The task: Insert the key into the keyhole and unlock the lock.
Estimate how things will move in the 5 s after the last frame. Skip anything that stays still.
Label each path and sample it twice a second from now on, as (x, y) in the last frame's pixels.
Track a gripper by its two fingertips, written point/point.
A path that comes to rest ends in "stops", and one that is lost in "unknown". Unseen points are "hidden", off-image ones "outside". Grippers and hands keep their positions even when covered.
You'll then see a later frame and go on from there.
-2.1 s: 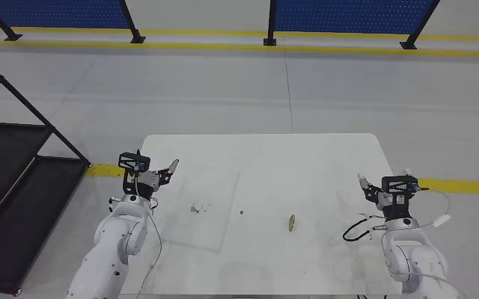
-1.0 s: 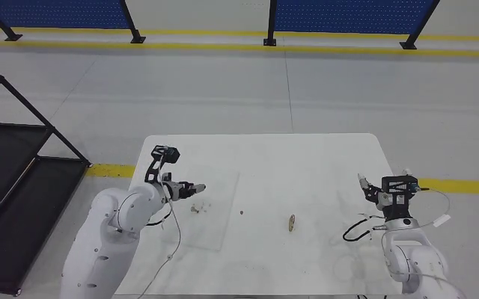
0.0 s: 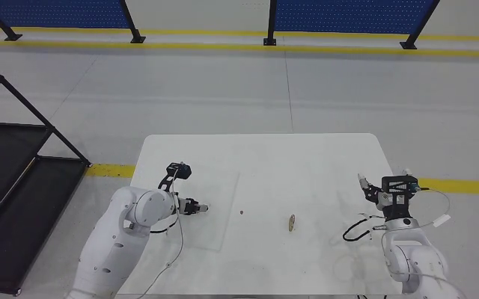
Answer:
small silver key: hidden hidden hidden (195, 210) (195, 207) (198, 201) (191, 197) (185, 192) stops
robot's left gripper: (174, 200)/(210, 208) (187, 206)/(202, 210) (191, 209)/(199, 211) (194, 209)/(196, 210) (193, 206)/(193, 206) (199, 201)/(199, 201) (184, 191)/(184, 191) stops
robot's right gripper: (356, 175)/(407, 172) (356, 175)/(407, 172) (356, 175)/(407, 172) (356, 175)/(407, 172) (356, 175)/(407, 172) (356, 175)/(407, 172) (356, 175)/(407, 172) (356, 175)/(407, 172) (347, 175)/(399, 168) (303, 203)/(348, 185) (287, 219)/(330, 205)

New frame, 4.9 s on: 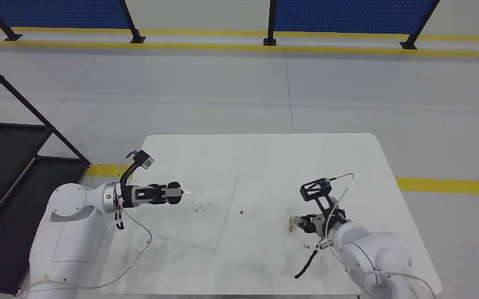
robot's right gripper: (289, 220)/(332, 204) (289, 207)/(333, 198) (289, 208)/(333, 198) (289, 208)/(333, 198) (289, 208)/(333, 198) (284, 219)/(327, 212) (278, 223)/(319, 214) (273, 230)/(313, 219) (276, 228)/(301, 220) (280, 225)/(299, 220) (284, 224)/(297, 220)

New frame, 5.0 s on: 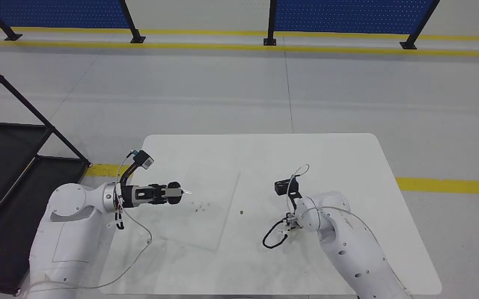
small silver key: (185, 192) (185, 192) (185, 192) (185, 192) (185, 192) (196, 195) (210, 198) (225, 202) (226, 197) (225, 192) (225, 190)
brass padlock: hidden hidden (272, 213) (267, 210) (261, 207) (259, 206) stops
robot's left gripper: (184, 191)/(184, 191) (184, 191)/(184, 191) (184, 191)/(184, 191) (184, 191)/(184, 191) (184, 191)/(184, 191) (184, 191)/(184, 191) (192, 197)/(192, 197) (224, 202)/(224, 202) (226, 199)/(226, 199) (223, 186)/(223, 186) (225, 192)/(225, 192)
robot's right gripper: (284, 224)/(297, 220) (286, 213)/(287, 213) (262, 210)/(263, 211) (262, 208)/(262, 209) (259, 201)/(259, 201) (251, 199)/(251, 199) stops

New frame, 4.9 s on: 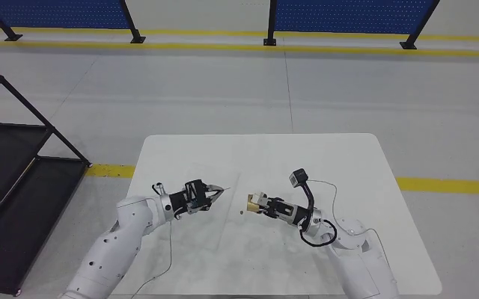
small silver key: (225, 189) (226, 194) (225, 189) (226, 192) (224, 199) (223, 207) (227, 212) (229, 214) stops
brass padlock: (256, 204) (256, 204) (256, 204) (256, 204) (256, 204) (255, 206) (252, 211) (251, 213) (250, 212) (249, 214) (247, 215)
robot's left gripper: (224, 189)/(224, 189) (225, 193)/(225, 193) (224, 190)/(224, 190) (225, 194)/(225, 194) (224, 203)/(224, 203) (220, 207)/(220, 206) (224, 211)/(224, 211) (228, 217)/(228, 216) stops
robot's right gripper: (251, 199)/(251, 199) (251, 199)/(251, 199) (251, 199)/(251, 199) (251, 199)/(251, 199) (251, 199)/(251, 199) (251, 199)/(251, 199) (248, 208)/(248, 208) (245, 208)/(245, 208) (245, 208)/(245, 208) (243, 210)/(243, 210) (241, 211)/(242, 211)

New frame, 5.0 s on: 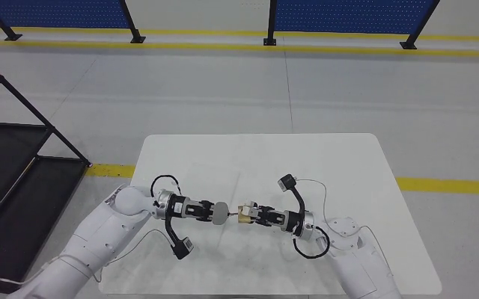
small silver key: (231, 214) (231, 214) (232, 216) (233, 218) (231, 216) (228, 211) (226, 206) (227, 204) (228, 207) (230, 211) (232, 212)
robot's left gripper: (230, 215)/(230, 215) (230, 215)/(230, 215) (231, 219)/(231, 219) (231, 220)/(231, 220) (231, 220)/(231, 220) (226, 212)/(226, 212) (224, 206)/(224, 206) (225, 205)/(225, 205) (224, 207)/(224, 207) (227, 214)/(227, 214) (229, 215)/(229, 215)
robot's right gripper: (241, 211)/(242, 211) (240, 212)/(240, 212) (241, 212)/(241, 212) (240, 218)/(240, 217) (239, 221)/(239, 221) (243, 216)/(243, 216) (242, 210)/(242, 210) (242, 210)/(242, 210) (246, 215)/(246, 215) stops

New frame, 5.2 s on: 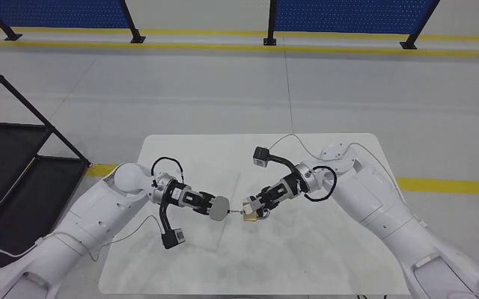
small silver key: (233, 212) (233, 210) (233, 209) (234, 209) (234, 209) (236, 210) (236, 209) (237, 208) (237, 203) (241, 191) (242, 190)
brass padlock: (253, 213) (252, 212) (251, 211) (250, 211) (250, 211) (249, 212) (248, 211) (248, 208) (249, 202) (255, 190) (255, 190)
robot's left gripper: (230, 213)/(230, 213) (230, 212)/(231, 212) (231, 211)/(231, 211) (231, 210)/(231, 210) (232, 210)/(232, 210) (233, 211)/(233, 211) (234, 211)/(234, 211) (234, 211)/(235, 211) (229, 205)/(233, 208) (204, 174)/(220, 197) (204, 170)/(221, 196)
robot's right gripper: (245, 213)/(245, 213) (243, 211)/(243, 211) (243, 211)/(243, 211) (242, 211)/(242, 211) (242, 211)/(242, 211) (241, 212)/(241, 212) (240, 210)/(240, 210) (239, 206)/(240, 206) (241, 201)/(241, 202) (248, 189)/(248, 189) (248, 189)/(248, 189)

